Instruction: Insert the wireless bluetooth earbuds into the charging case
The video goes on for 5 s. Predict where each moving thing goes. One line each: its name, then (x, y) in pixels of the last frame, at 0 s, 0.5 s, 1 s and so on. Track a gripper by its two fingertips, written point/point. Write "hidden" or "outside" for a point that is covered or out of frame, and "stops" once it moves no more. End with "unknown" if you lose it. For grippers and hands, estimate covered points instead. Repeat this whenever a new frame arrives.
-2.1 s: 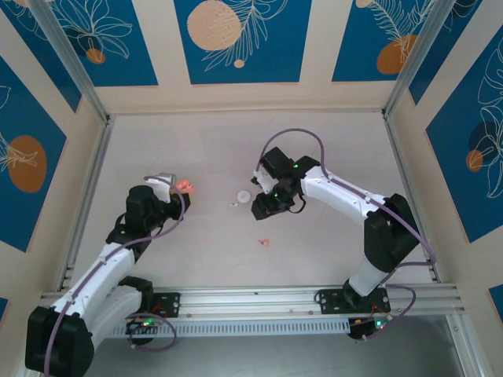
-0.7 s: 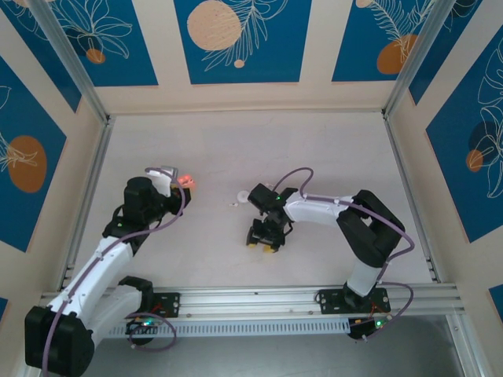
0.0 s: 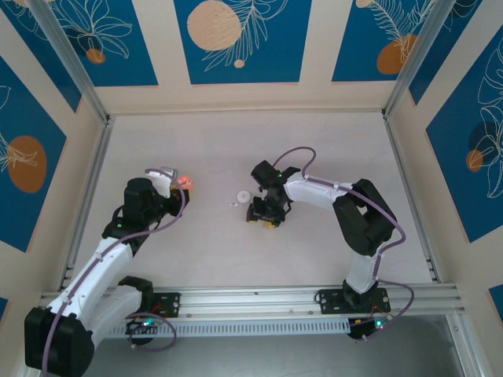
pink charging case: (185, 184) (184, 184) (183, 185) (183, 185) (183, 185) (183, 185) (183, 185) (183, 185) (199, 187) (223, 193) (248, 200)
robot's left gripper: (183, 189)/(187, 190) (182, 189)/(186, 190) (181, 190)/(185, 191) (181, 190)/(185, 191) (181, 190)/(185, 191) (181, 190)/(185, 191) (181, 191)/(185, 192) (181, 191)/(185, 192) (195, 191)/(198, 192) (234, 206)/(236, 209) (245, 204)/(247, 207)
robot's right gripper: (252, 222)/(265, 225) (256, 214)/(269, 213) (258, 224)/(270, 223) (264, 227)/(276, 225) (264, 226)/(277, 223) (262, 230)/(273, 227) (262, 232)/(272, 229) (263, 232)/(269, 230) (268, 218)/(275, 217) (273, 192)/(278, 191) (261, 186)/(264, 182)

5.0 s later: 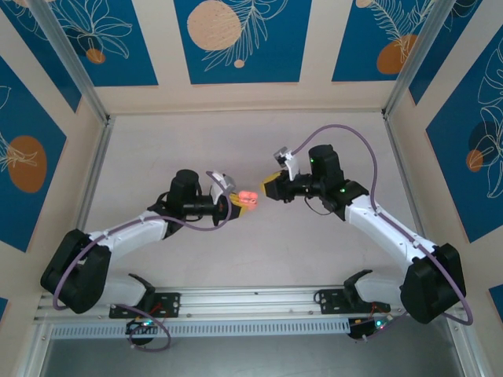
robot's left gripper: (246, 204)/(247, 207) (249, 204)/(250, 208) (249, 202)/(250, 206) (249, 203)/(250, 206) (245, 199)/(246, 203) (242, 196)/(243, 200) stops
robot's right gripper: (260, 186)/(263, 183) (248, 196)/(250, 191) (244, 198)/(246, 193) (242, 201)/(243, 196) (240, 203)/(244, 192) (244, 191)/(250, 182) (243, 198)/(248, 194) (242, 199)/(246, 197) (244, 197)/(247, 195) (246, 193)/(251, 190) (242, 197)/(244, 195)

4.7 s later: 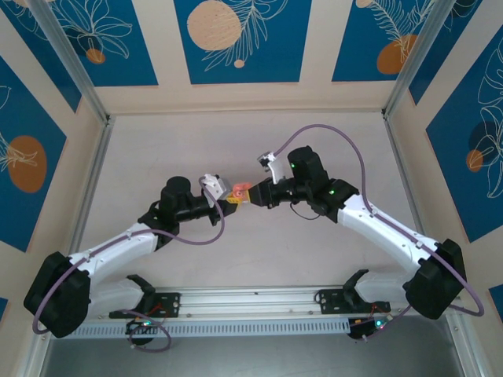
robot's right gripper: (245, 194)/(249, 192) (242, 196)/(244, 195) (241, 195)/(244, 194) (243, 194)/(248, 192) (240, 193)/(242, 191) (239, 196)/(241, 194) (239, 195)/(242, 193) (239, 193)/(242, 191) (237, 198)/(239, 196) (256, 192)/(263, 179) (255, 215)/(254, 189)

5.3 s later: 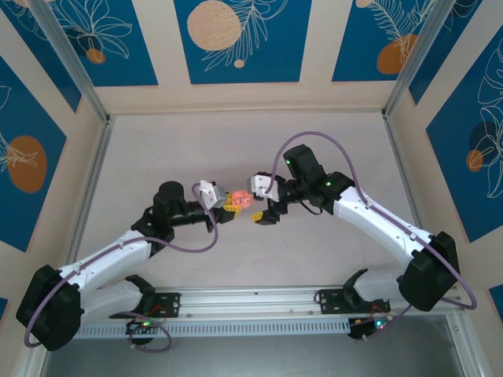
pink charging case: (241, 200) (242, 201) (242, 202) (242, 200) (243, 201) (254, 199) (269, 196) (287, 193) (304, 191) (311, 192) (311, 195)
robot's left gripper: (240, 202)/(241, 207) (239, 204)/(241, 208) (240, 203)/(241, 207) (240, 201)/(241, 206) (241, 201)/(242, 206) (241, 202)/(242, 207) (234, 189)/(243, 209) (232, 176)/(245, 193) (238, 167)/(252, 181) (245, 162)/(259, 177) (247, 161)/(261, 176)
robot's right gripper: (251, 216)/(249, 190) (253, 215)/(249, 197) (258, 206)/(257, 189) (251, 206)/(248, 193) (249, 206)/(246, 197) (247, 206)/(245, 200) (261, 202)/(260, 197) (292, 195)/(292, 191) (307, 192)/(308, 191) (313, 192)/(314, 191) (314, 195)/(315, 194)

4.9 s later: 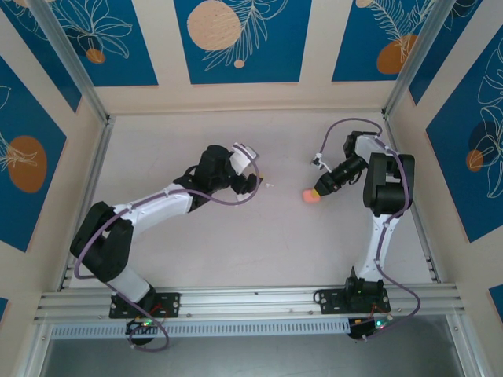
robot's left gripper: (247, 161)/(261, 176) (247, 162)/(261, 177) (246, 161)/(260, 176) (239, 166)/(254, 179) (234, 171)/(251, 177) (232, 183)/(249, 188) (235, 193)/(251, 197) (240, 197)/(251, 199) (239, 193)/(249, 197) (256, 202)/(263, 212) (271, 210)/(273, 222)
robot's right gripper: (313, 195)/(315, 194) (312, 195)/(314, 194) (311, 196)/(314, 195) (312, 195)/(318, 192) (305, 162)/(315, 157) (298, 166)/(308, 168) (295, 166)/(305, 169) (294, 167)/(304, 170) (295, 169)/(303, 171) (294, 184)/(299, 188) (278, 204)/(282, 207)

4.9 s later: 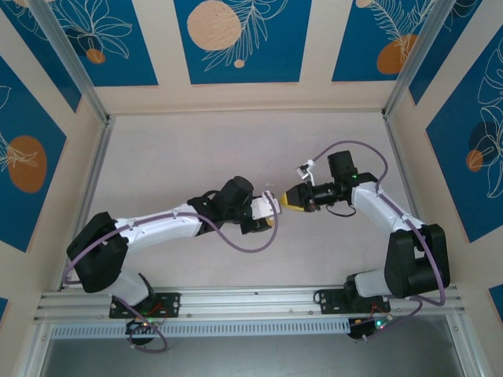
round white charging case: hidden hidden hidden hidden hidden hidden (275, 209) (268, 213) (261, 218) (263, 218) (267, 212)
robot's left gripper: (269, 209)/(271, 221) (273, 207)/(276, 219) (274, 206)/(276, 218) (273, 206)/(276, 218) (271, 206)/(274, 218) (274, 205)/(276, 218) (266, 192)/(272, 215) (255, 199)/(257, 212) (259, 215)/(257, 226) (260, 217)/(259, 222) (263, 210)/(263, 214)
robot's right gripper: (281, 202)/(284, 204) (278, 210)/(281, 213) (276, 210)/(279, 213) (273, 213)/(276, 216) (273, 214)/(274, 215) (271, 210)/(273, 212) (273, 209)/(275, 209) (271, 216)/(271, 212) (263, 224)/(263, 219) (264, 224)/(265, 216) (277, 214)/(279, 201)

